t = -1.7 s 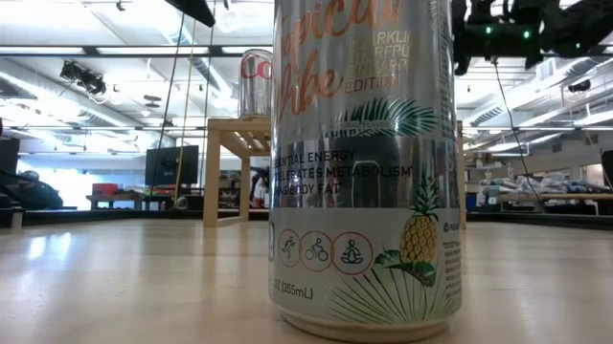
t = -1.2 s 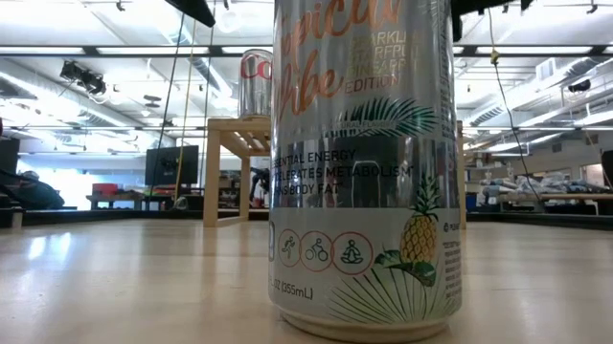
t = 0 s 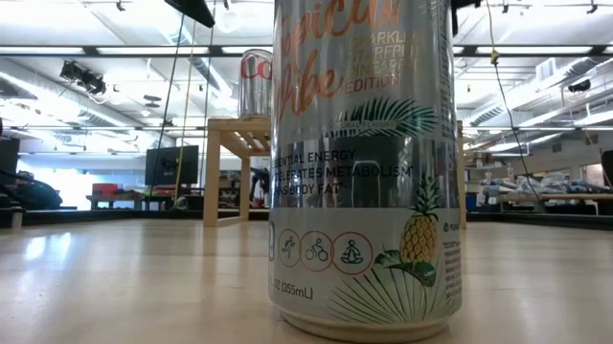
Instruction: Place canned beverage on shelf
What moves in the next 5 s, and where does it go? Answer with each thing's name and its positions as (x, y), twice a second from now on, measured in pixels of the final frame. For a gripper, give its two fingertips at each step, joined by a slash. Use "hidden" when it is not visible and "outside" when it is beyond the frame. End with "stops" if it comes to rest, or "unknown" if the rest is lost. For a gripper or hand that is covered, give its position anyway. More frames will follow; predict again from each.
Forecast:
robot's right gripper: outside/(406, 23) (391, 50)/(412, 62) (390, 55)/(411, 67) (390, 59)/(410, 71) (393, 62)/(406, 70) (393, 56)/(401, 68) (396, 51)/(400, 63) (399, 52)/(400, 65) (398, 55)/(399, 69) (398, 58)/(399, 72) (397, 47)/(399, 63)

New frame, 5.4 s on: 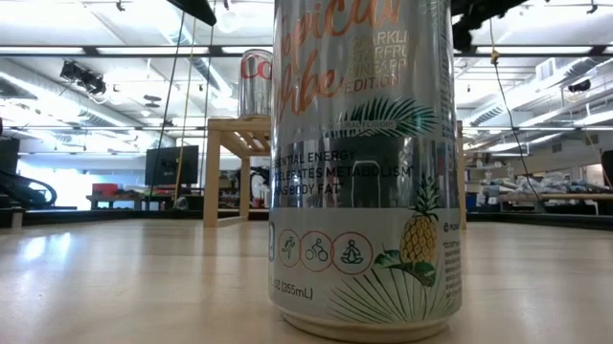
robot's right gripper: (418, 15)/(420, 41) outside/(468, 31) outside outside outside outside outside outside outside outside outside

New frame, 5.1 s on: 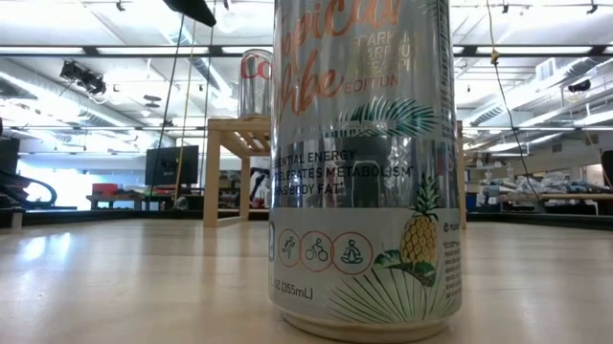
robot's right gripper: outside outside outside outside outside outside outside outside outside outside/(571, 22) (406, 16)/(415, 38)

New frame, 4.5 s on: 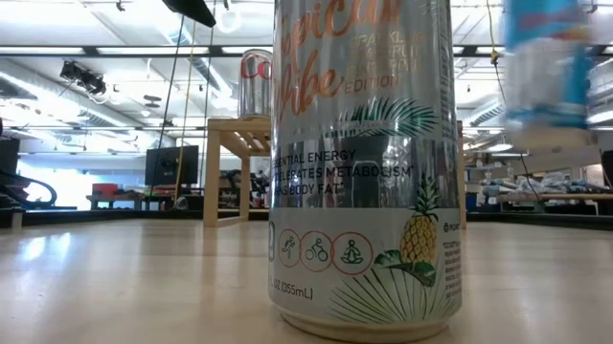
robot's left gripper: (212, 24)/outside (211, 25)/outside (219, 17)/outside (223, 14)/outside (231, 26)/(225, 1) (232, 38)/(230, 19) (232, 38)/(230, 20) (232, 38)/(230, 20) (232, 38)/(230, 20) (233, 38)/(230, 21) (228, 42)/(224, 26)
robot's right gripper: outside/(552, 22) (401, 18)/(410, 39) (350, 25)/(359, 40) (336, 28)/(343, 42) (335, 47)/(341, 61) (336, 62)/(340, 73) (338, 65)/(341, 76) (334, 64)/(337, 75) (334, 53)/(336, 66) (321, 42)/(324, 58) (313, 51)/(317, 65)

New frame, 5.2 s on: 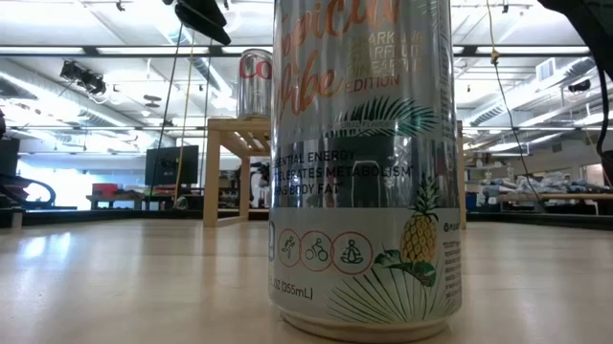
robot's left gripper: (228, 42)/(224, 26) (228, 42)/(224, 26) (228, 42)/(224, 26) (228, 42)/(224, 26) (228, 42)/(223, 26) (228, 42)/(223, 26) (225, 44)/(220, 29) (223, 45)/(217, 25) (217, 46)/(207, 23) (215, 45)/(204, 16) (214, 45)/(205, 16)
robot's right gripper: (313, 50)/(317, 65) (315, 55)/(319, 69) (314, 57)/(318, 70) (315, 59)/(319, 73) (312, 58)/(319, 72) (316, 42)/(323, 57) outside/(332, 21) outside/(357, 4) outside outside outside

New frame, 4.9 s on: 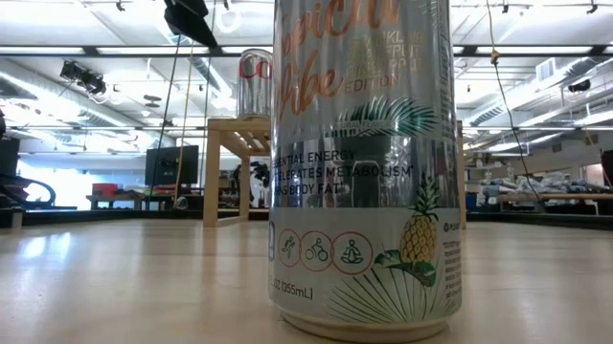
robot's left gripper: (214, 45)/(205, 16) (214, 45)/(206, 15) (214, 45)/(207, 15) (214, 45)/(208, 14) (214, 45)/(208, 14) (214, 45)/(208, 14) (214, 45)/(208, 14) (228, 21)/outside stops
robot's right gripper: outside outside outside outside outside outside outside outside outside outside/(320, 27) outside/(281, 76)

